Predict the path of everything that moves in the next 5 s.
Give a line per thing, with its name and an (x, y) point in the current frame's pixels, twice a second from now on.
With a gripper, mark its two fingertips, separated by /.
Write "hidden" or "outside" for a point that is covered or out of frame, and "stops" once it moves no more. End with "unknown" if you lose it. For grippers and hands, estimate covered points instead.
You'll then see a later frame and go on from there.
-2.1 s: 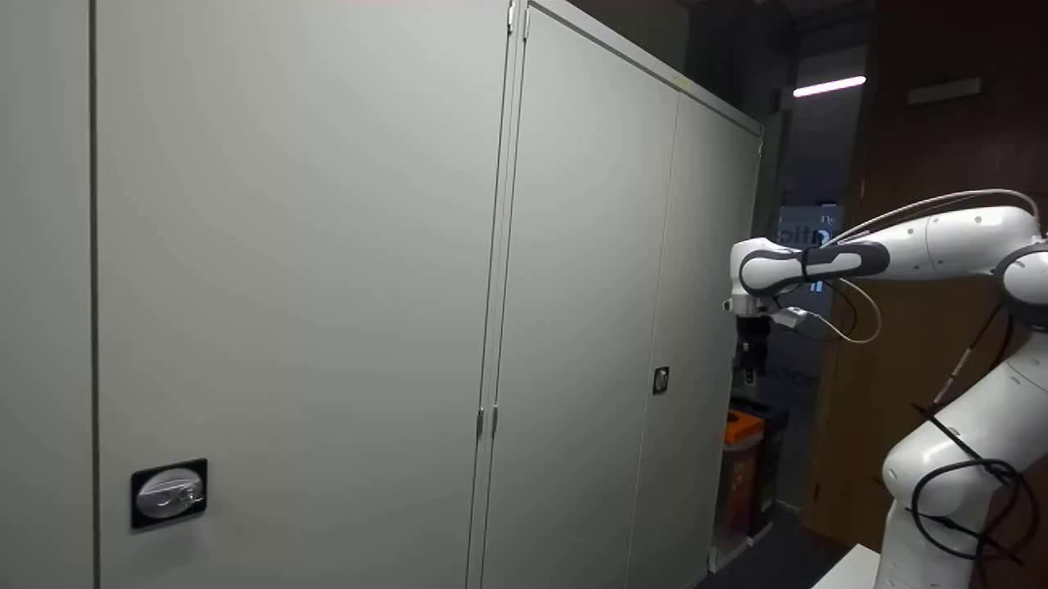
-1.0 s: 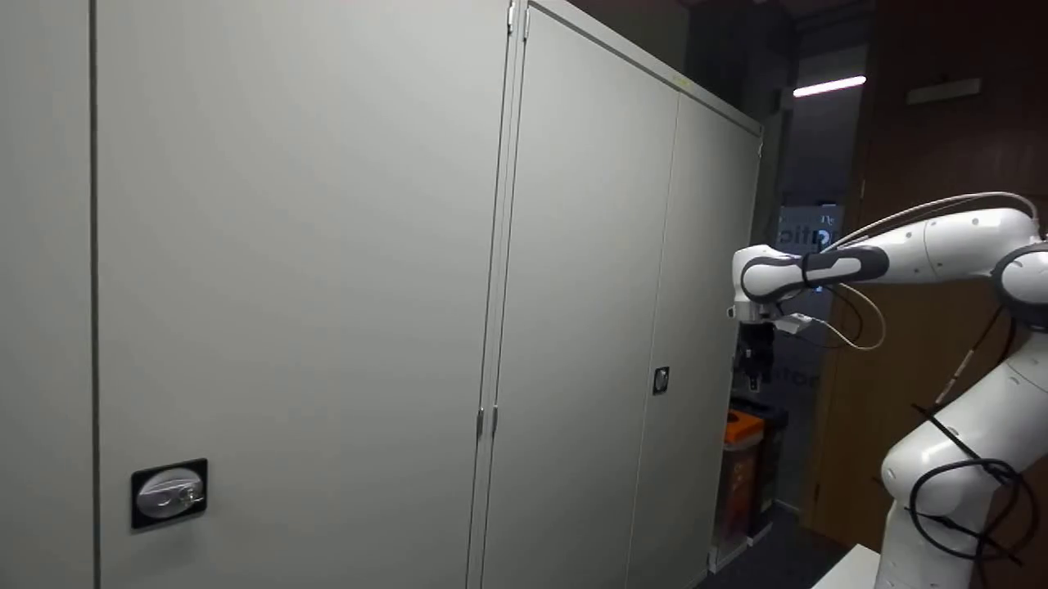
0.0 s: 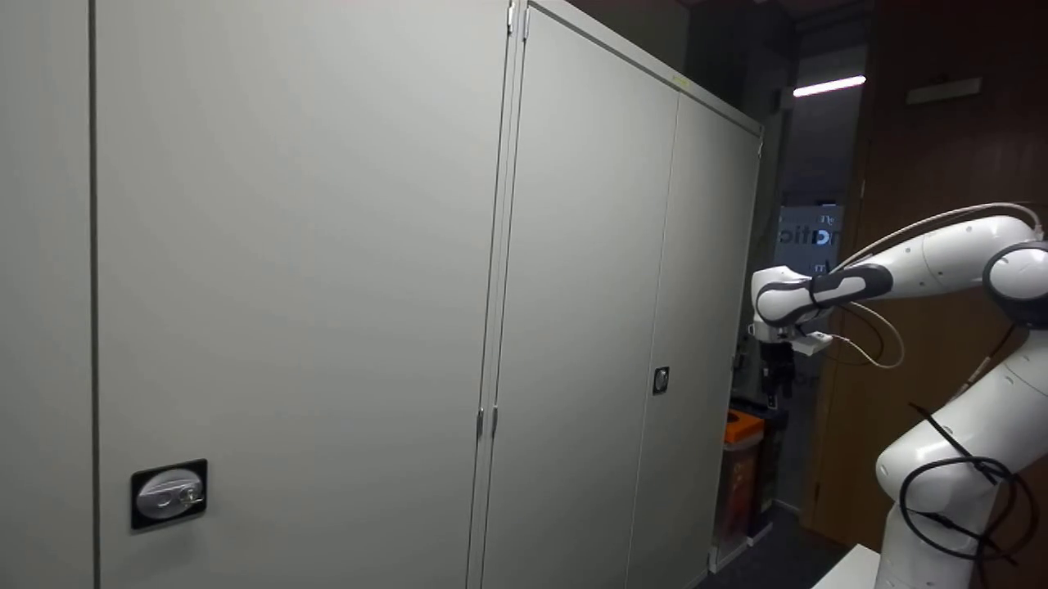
gripper: (787, 397)/(773, 407) (782, 398)/(769, 410) (784, 400)/(770, 413) (779, 397)/(764, 410) (776, 398)/(758, 408) (771, 393)/(752, 401) (770, 389)/(751, 396) (772, 384)/(753, 391) stops

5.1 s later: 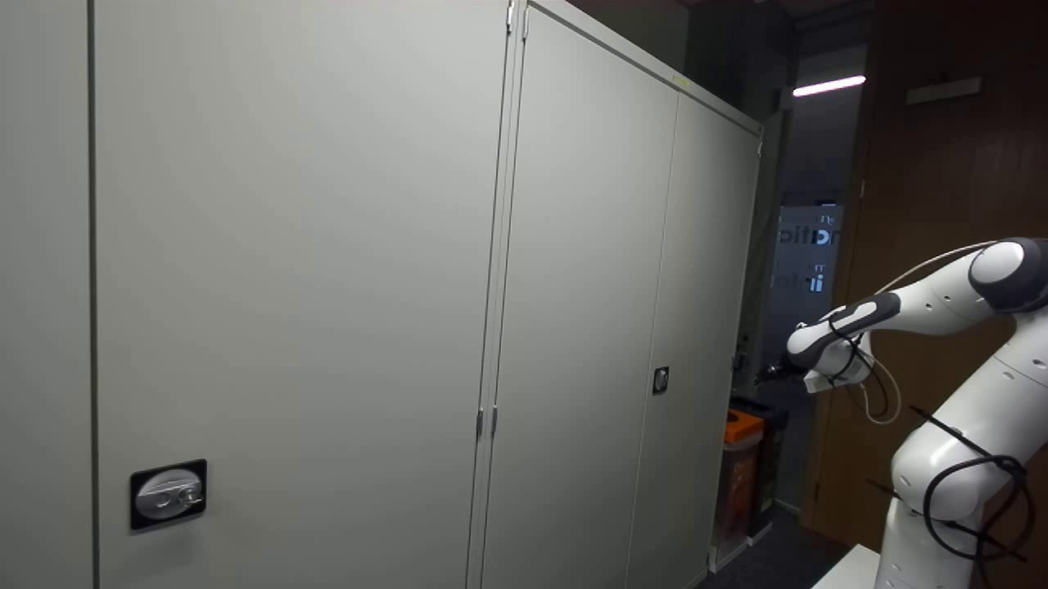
gripper: (774, 377)/(754, 382) (772, 362)/(750, 367) (763, 351)/(741, 356) (765, 336)/(743, 341) (758, 334)/(739, 339) (751, 342)/(733, 346) (742, 349)/(725, 350) (737, 353)/(721, 353) (736, 358)/(721, 358) (738, 362)/(722, 365) (738, 364)/(723, 369)

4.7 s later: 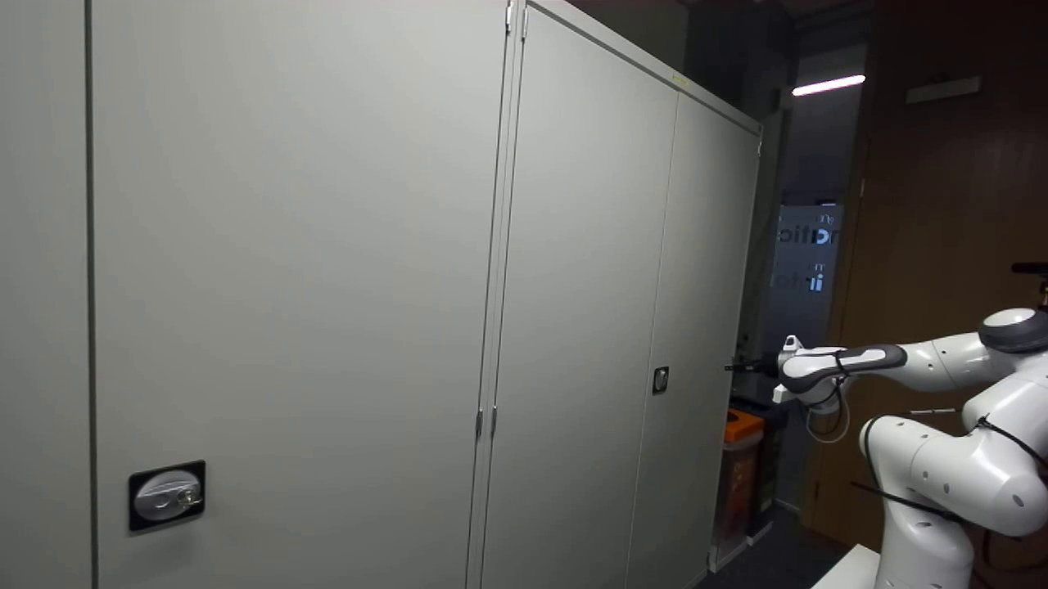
gripper: (740, 363)/(724, 367) (736, 366)/(722, 370) (737, 366)/(722, 371) (737, 366)/(722, 371) (737, 366)/(722, 371) (737, 366)/(722, 371) (738, 366)/(722, 368) (723, 361)/(708, 361) (704, 370)/(691, 369) (700, 375)/(687, 375) (698, 380)/(685, 383)

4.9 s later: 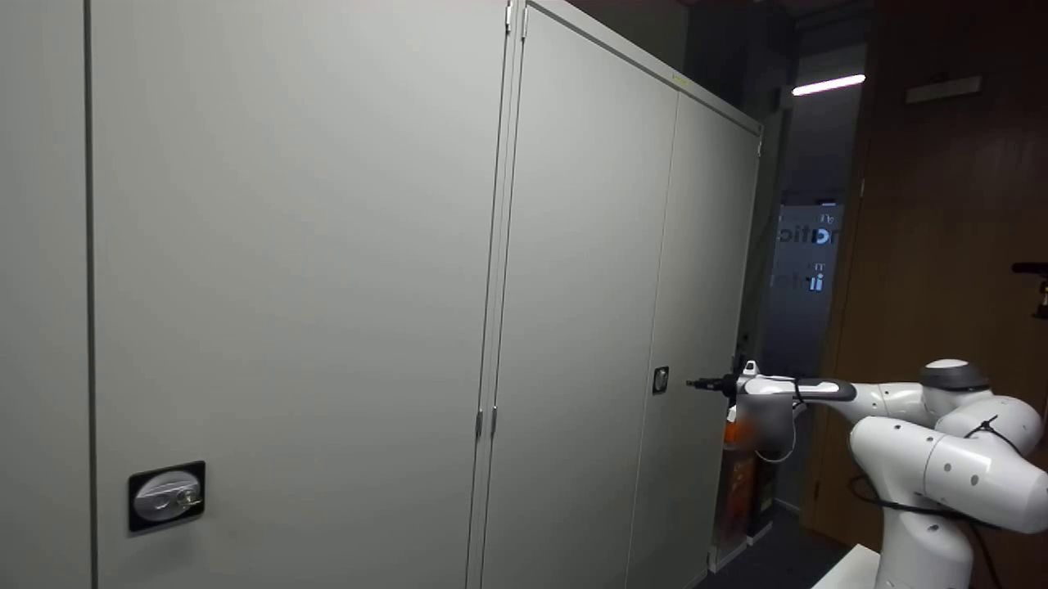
gripper: (699, 380)/(686, 382) (693, 376)/(680, 380) (692, 370)/(679, 375) (686, 381)/(674, 384) (680, 381)/(668, 383) (672, 379)/(662, 381) (665, 379)/(657, 380) stops

